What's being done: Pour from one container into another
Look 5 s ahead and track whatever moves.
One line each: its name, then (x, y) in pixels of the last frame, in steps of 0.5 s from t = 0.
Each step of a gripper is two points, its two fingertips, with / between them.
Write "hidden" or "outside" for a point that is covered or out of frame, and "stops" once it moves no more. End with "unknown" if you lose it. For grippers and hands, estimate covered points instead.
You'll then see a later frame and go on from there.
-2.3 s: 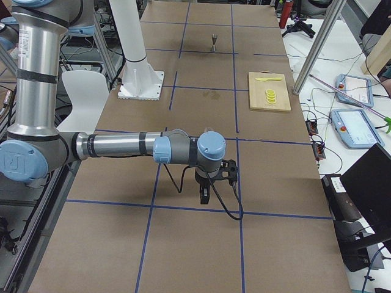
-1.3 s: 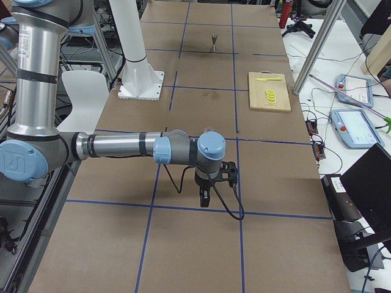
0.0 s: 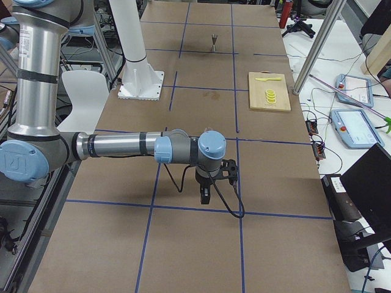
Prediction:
robot's left gripper: outside outside/(224, 1) (230, 14)/(227, 18) (222, 22)/(221, 25) (217, 23)/(215, 28) (213, 25)/(212, 31) (210, 30)/(209, 37) (210, 34)/(209, 41) (211, 37)/(211, 44) (213, 41)/(212, 47) (213, 43)/(213, 49)
robot's right gripper: (203, 180)/(203, 201) (203, 178)/(203, 199) (204, 176)/(206, 197) (205, 176)/(208, 196) (205, 176)/(208, 196) (205, 175)/(208, 195) (206, 175)/(209, 195) (206, 174)/(210, 195) stops

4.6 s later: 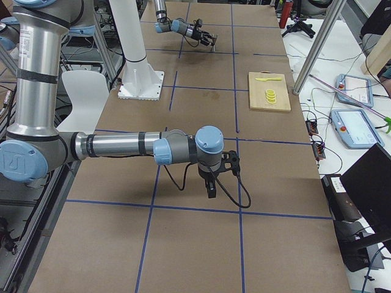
robot's left gripper: (213, 42)/(213, 48) (213, 43)/(213, 49) (213, 45)/(213, 50) (213, 46)/(213, 52) (214, 46)/(214, 52) (214, 46)/(214, 51) (215, 46)/(215, 50) (216, 47)/(216, 49) (216, 45)/(216, 47) (218, 42)/(217, 44) (218, 40)/(218, 41)

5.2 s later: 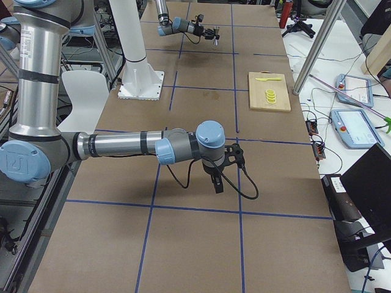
robot's right gripper: (213, 170)/(218, 189) (216, 167)/(222, 186) (227, 151)/(234, 169) (233, 131)/(236, 148) (228, 112)/(230, 127) (217, 105)/(219, 119) (206, 107)/(207, 120) (203, 117)/(203, 129) (204, 120)/(204, 132) (205, 123)/(204, 135) (205, 125)/(204, 136)

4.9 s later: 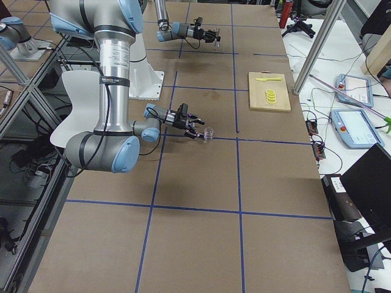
steel jigger: (217, 37) (217, 37) (217, 37) (217, 37) (217, 37) (217, 37) (217, 37) (217, 37) (217, 37) (216, 42) (214, 49)
small clear glass cup: (208, 134) (208, 134) (208, 134) (208, 134) (208, 134) (208, 134) (208, 134) (209, 132) (210, 129) (212, 116) (214, 97)
robot's left gripper: (219, 42)/(219, 43) (219, 41)/(219, 43) (219, 42)/(219, 43) (219, 42)/(219, 43) (219, 42)/(219, 43) (219, 42)/(219, 43) (219, 41)/(219, 43) (219, 41)/(219, 43) (219, 41)/(219, 43) (218, 45)/(218, 47) (217, 54)/(216, 55)
robot's right gripper: (205, 125)/(204, 136) (207, 126)/(206, 138) (210, 127)/(209, 138) (212, 127)/(210, 139) (213, 128)/(211, 139) (213, 129)/(211, 139) (213, 130)/(212, 140) (214, 133)/(213, 139) (215, 129)/(214, 136) (216, 115)/(216, 121) (218, 95)/(218, 100)

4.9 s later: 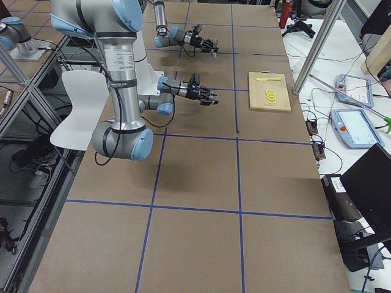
steel jigger: (214, 48) (212, 55) (210, 61) (209, 66) (208, 70) (207, 72) stops
small clear glass cup: (214, 99) (213, 85) (212, 72) (211, 64) (210, 60) stops
robot's left gripper: (217, 53)/(216, 54) (216, 61)/(214, 63) (213, 69)/(211, 70) (211, 72)/(209, 74) (210, 75)/(208, 77) (209, 78)/(207, 80) stops
robot's right gripper: (218, 97)/(218, 102) (217, 81)/(219, 86) (215, 70)/(217, 74) (213, 63)/(215, 67) (212, 59)/(215, 62) (212, 58)/(215, 61) (212, 60)/(215, 61) (213, 61)/(216, 62) stops

